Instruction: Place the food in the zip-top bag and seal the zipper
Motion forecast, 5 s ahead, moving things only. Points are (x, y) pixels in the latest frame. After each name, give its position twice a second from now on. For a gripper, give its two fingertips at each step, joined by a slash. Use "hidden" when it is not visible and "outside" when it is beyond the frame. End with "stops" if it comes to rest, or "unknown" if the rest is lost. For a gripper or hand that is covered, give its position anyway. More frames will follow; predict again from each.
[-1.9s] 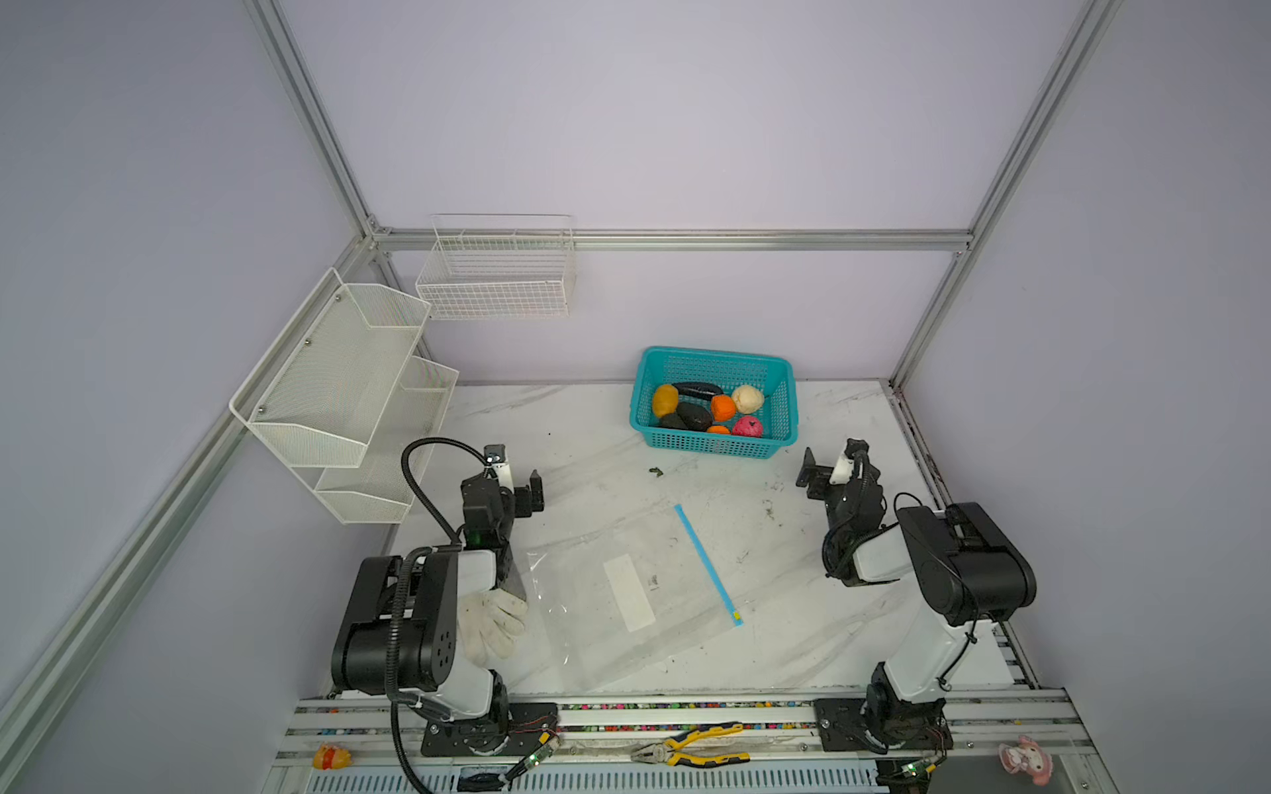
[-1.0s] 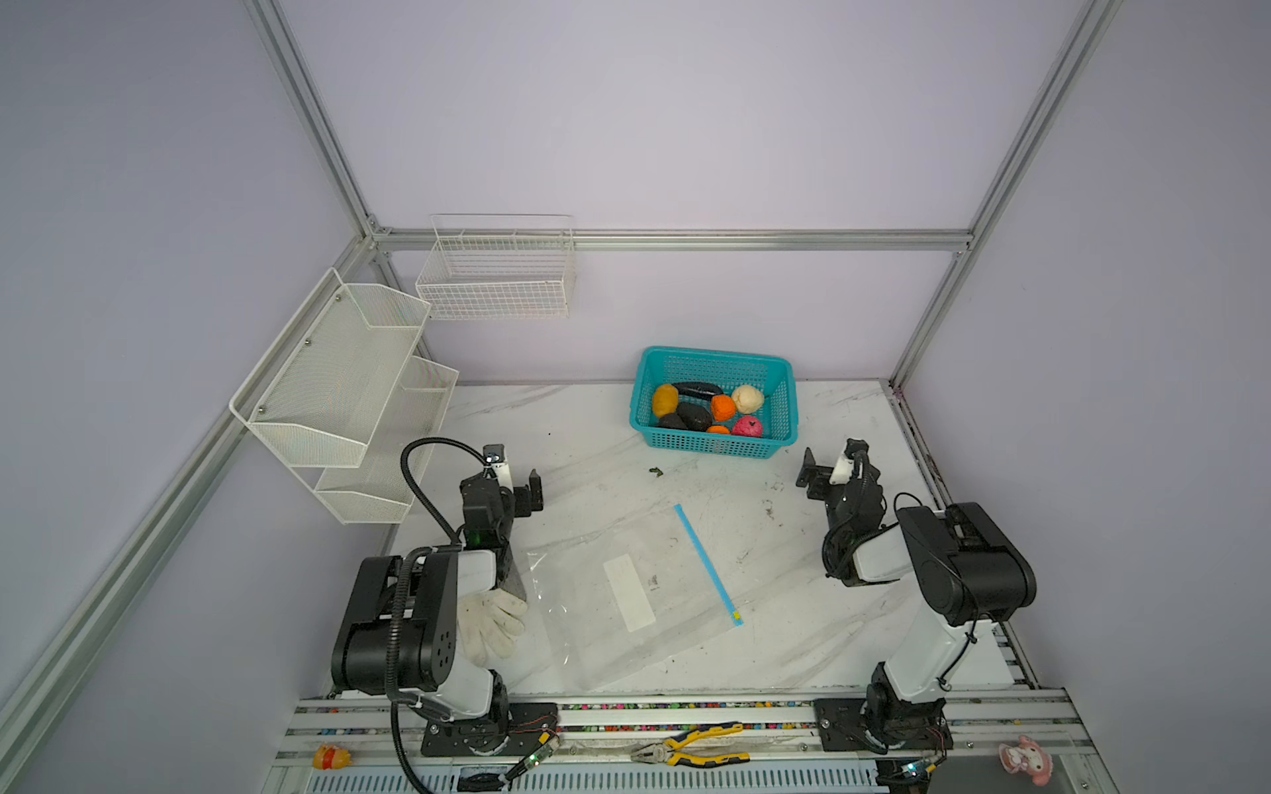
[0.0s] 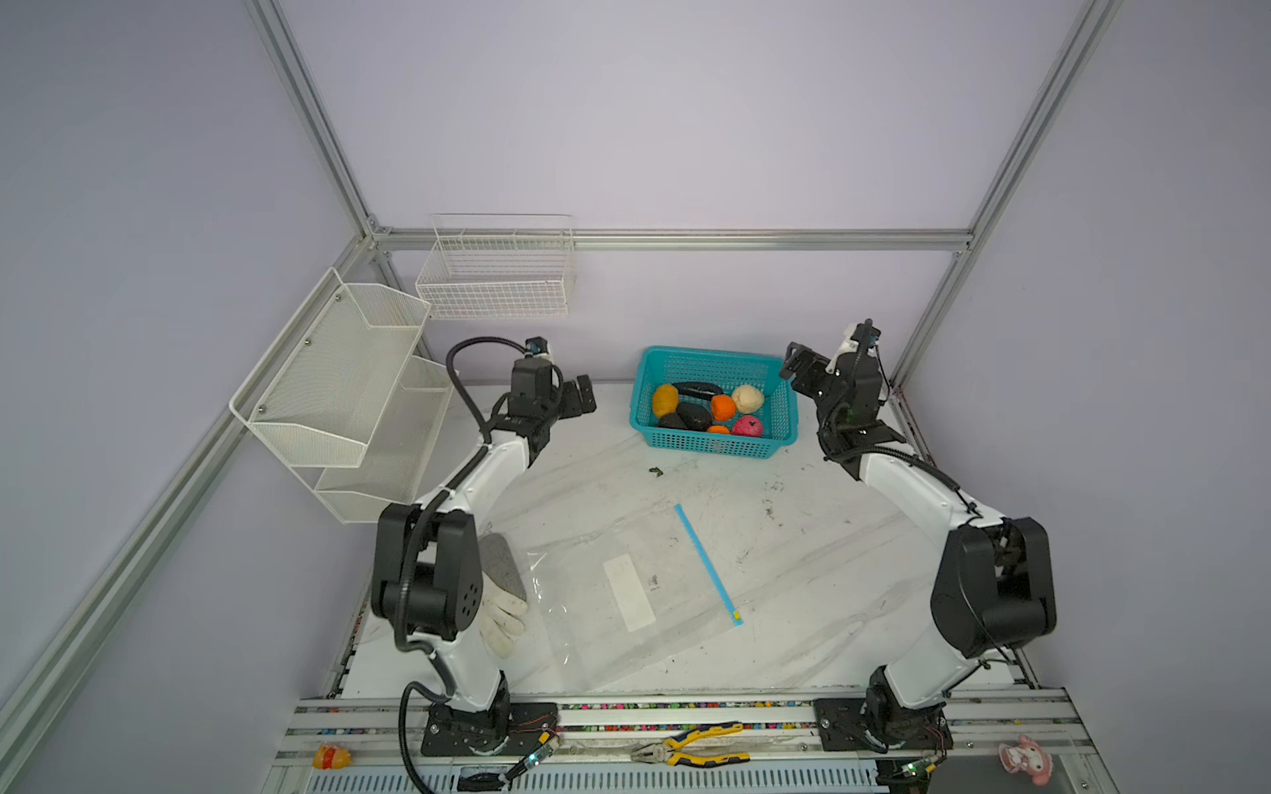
teal plastic basket: (715, 401) (719, 402) (724, 403) (747, 413) (770, 429) stops
yellow mango: (665, 401) (669, 402) (673, 403) (691, 415) (709, 433) stops
large orange fruit: (723, 407) (726, 408) (730, 409) (749, 417) (769, 433) stops
cream round food: (749, 399) (751, 399) (754, 399) (776, 409) (792, 421) stops
dark eggplant: (695, 389) (699, 390) (702, 391) (723, 403) (737, 417) stops
dark avocado: (695, 413) (699, 414) (702, 415) (723, 423) (743, 447) stops
small dark food: (673, 423) (677, 424) (680, 425) (699, 433) (721, 459) stops
small orange fruit: (719, 433) (723, 434) (726, 435) (751, 443) (770, 464) stops
pink-red fruit: (747, 427) (751, 428) (756, 429) (781, 437) (800, 455) hidden (800, 457) stops
robot's left gripper: (545, 394)/(589, 386) (620, 409)/(650, 395) (650, 408)/(675, 391) (676, 420)/(705, 406) (693, 448)/(727, 439) (647, 437)/(688, 432) (601, 565)/(647, 559) (582, 596)/(628, 580) (577, 591)/(621, 574) (583, 585)/(624, 569) (584, 583)/(626, 567)
robot's right gripper: (794, 345)/(833, 365) (781, 397)/(810, 416) (771, 395)/(795, 413) (799, 391)/(827, 409) (822, 405)/(857, 424) (812, 376)/(851, 391) (705, 528)/(728, 524) (705, 564)/(724, 562) (701, 569)/(719, 567) (697, 572)/(710, 572) (700, 581)/(706, 581)

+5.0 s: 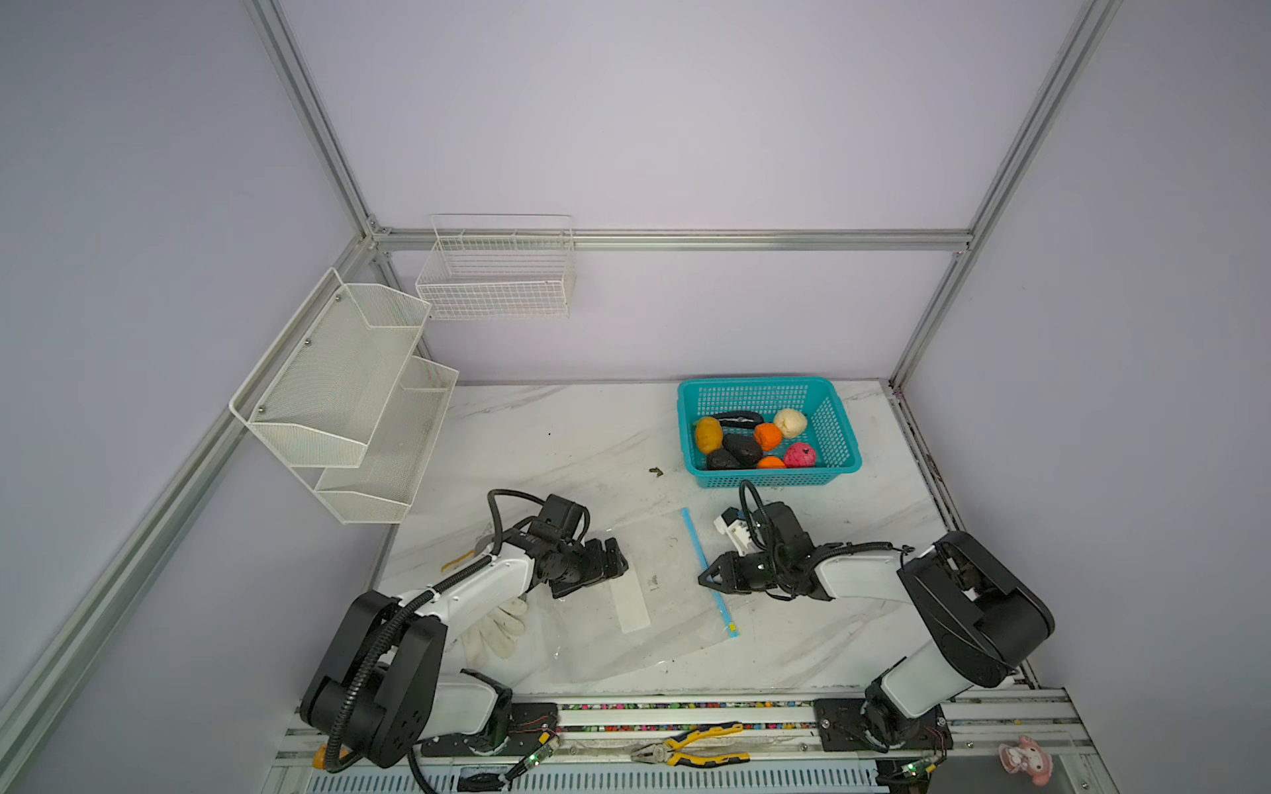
clear zip-top bag with blue zipper: (626, 592) (625, 573) (613, 550) (605, 536) (604, 536) (605, 537) (608, 533) stops
robot's left gripper: (584, 583)/(626, 567) (591, 563)/(633, 548) (638, 532)/(674, 528) (651, 532)/(675, 532) (662, 533)/(668, 533) (660, 536)/(661, 536) (658, 528)/(659, 527) stops
robot's right gripper: (700, 581)/(706, 581) (696, 562)/(697, 562) (670, 554)/(671, 554) (658, 544)/(659, 544) (657, 547)/(657, 547) (663, 540)/(676, 530) (664, 518)/(682, 511) (659, 515)/(676, 510) (663, 512)/(679, 508) (657, 517)/(674, 512) (673, 507)/(692, 500)

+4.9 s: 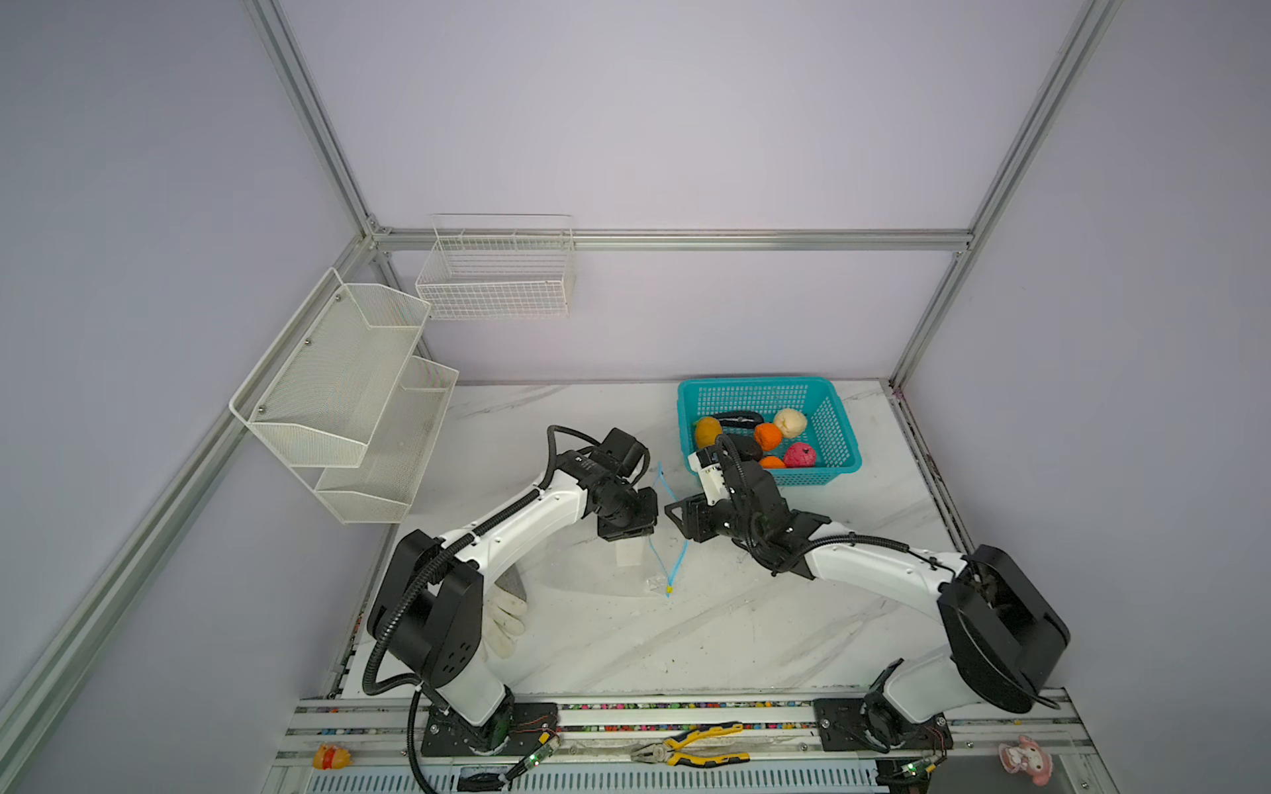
yellow mango: (707, 435) (707, 435) (707, 436) (707, 437) (709, 434) (717, 433) (715, 452) (675, 499) (674, 504) (662, 509) (644, 533)
robot's left gripper: (651, 531)/(652, 531) (648, 522)/(649, 522) (649, 519)/(650, 519) (649, 519)/(650, 519) (649, 519)/(650, 519) (649, 514)/(650, 513) (651, 503)/(652, 503) stops
robot's right gripper: (666, 510)/(685, 503) (709, 431)/(732, 430) (705, 432)/(729, 432) (693, 433)/(723, 433) (696, 433)/(718, 433) (708, 412)/(729, 412) (693, 454)/(710, 449) (660, 507)/(674, 500) (658, 502)/(674, 495) (653, 503)/(680, 493) (664, 488)/(692, 479)

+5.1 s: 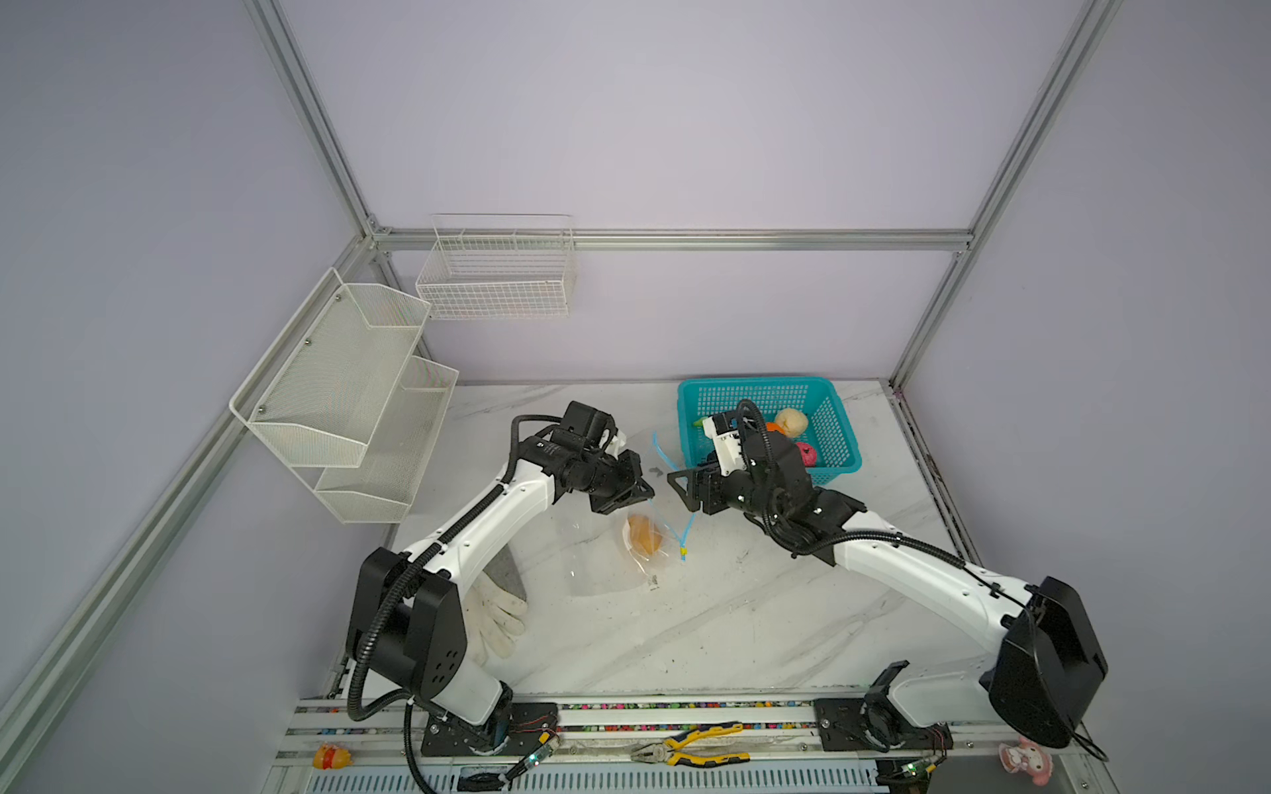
dark avocado: hidden (749, 445) (749, 445) (744, 446) (738, 448) (735, 450) (735, 451) (728, 449) stops
robot's right gripper: (670, 477)/(698, 469) (728, 413)/(757, 413) (757, 430)/(784, 430) (758, 430)/(785, 430) (753, 433)/(780, 433) (756, 431)/(780, 432) (761, 415)/(785, 416) (750, 432)/(775, 433) (747, 432)/(772, 433) (749, 430)/(768, 432) (753, 417)/(773, 419)

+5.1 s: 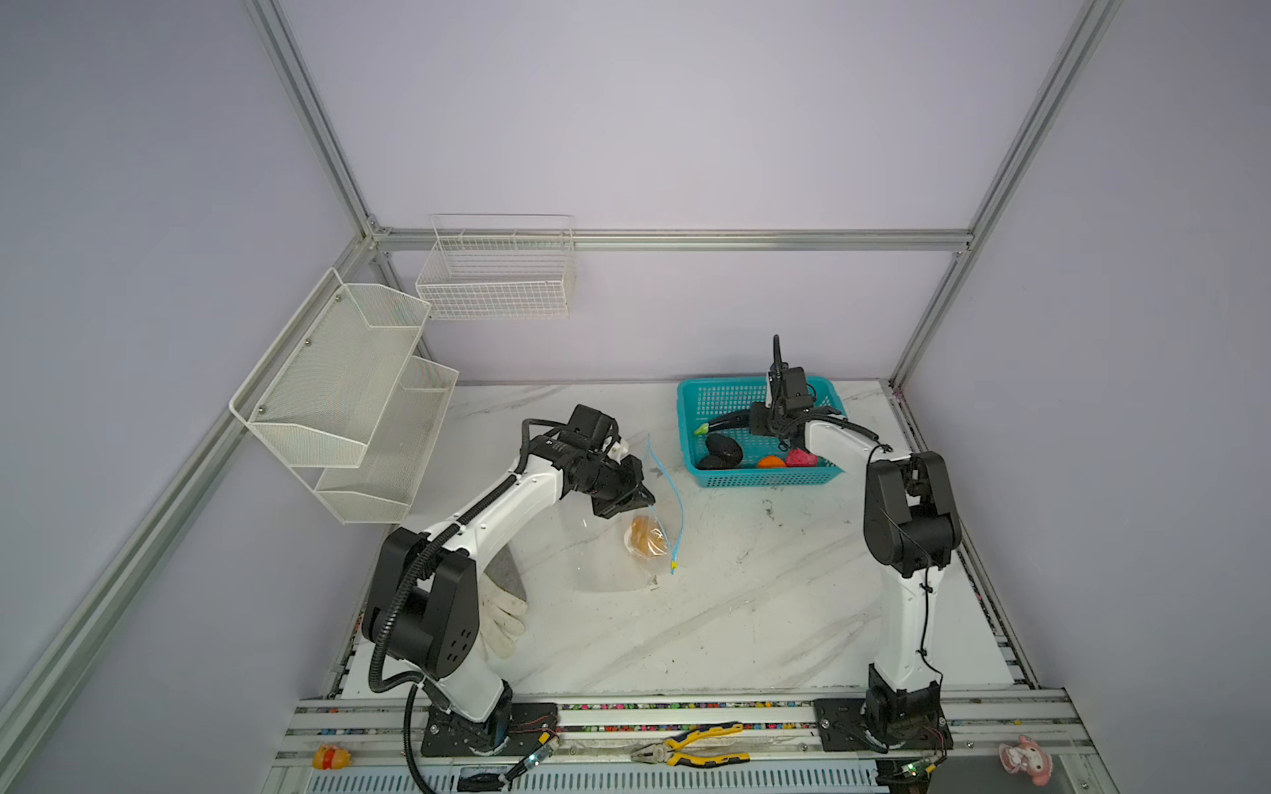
large orange fruit: (763, 419) (753, 415) (677, 480) (663, 502) (669, 506) (668, 502) (663, 519) stops
robot's right gripper: (754, 416)/(774, 418) (743, 412)/(763, 414) (661, 483)/(675, 476) (650, 508)/(664, 501) (654, 512)/(670, 505) (654, 506)/(673, 497) (656, 500)/(680, 489) (702, 446)/(730, 439) (764, 412)/(790, 414) (785, 402)/(817, 406) (772, 407)/(805, 411)

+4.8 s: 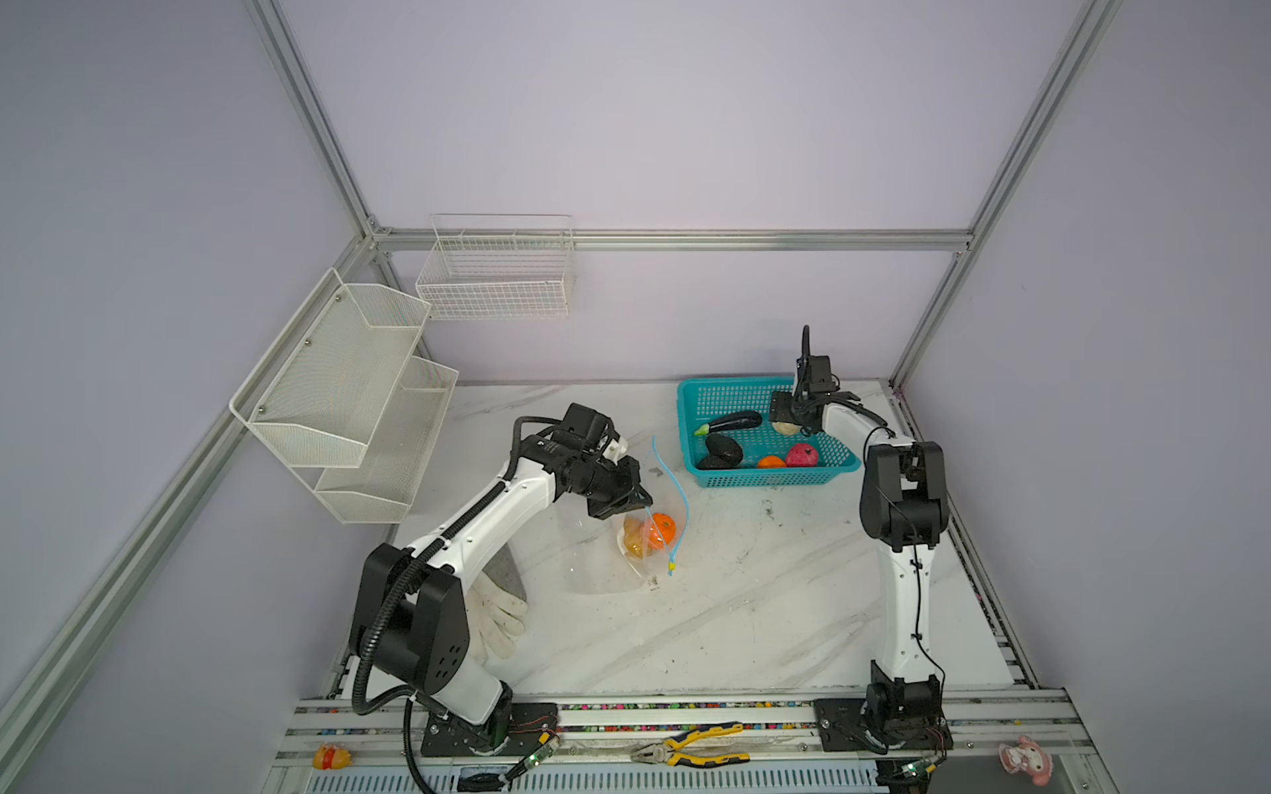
cream round food: (786, 421) (783, 419) (782, 418) (785, 407) (763, 409) (705, 463) (679, 496) (681, 495) (681, 493) (669, 507) (661, 516)
robot's right gripper: (775, 407)/(808, 411) (770, 406)/(803, 410) (767, 415)/(800, 420) (772, 407)/(803, 412) (764, 399)/(797, 403) (688, 469)/(712, 455) (663, 503)/(685, 489) (666, 508)/(691, 494) (664, 497)/(690, 484) (661, 497)/(696, 481) (682, 474)/(713, 468)

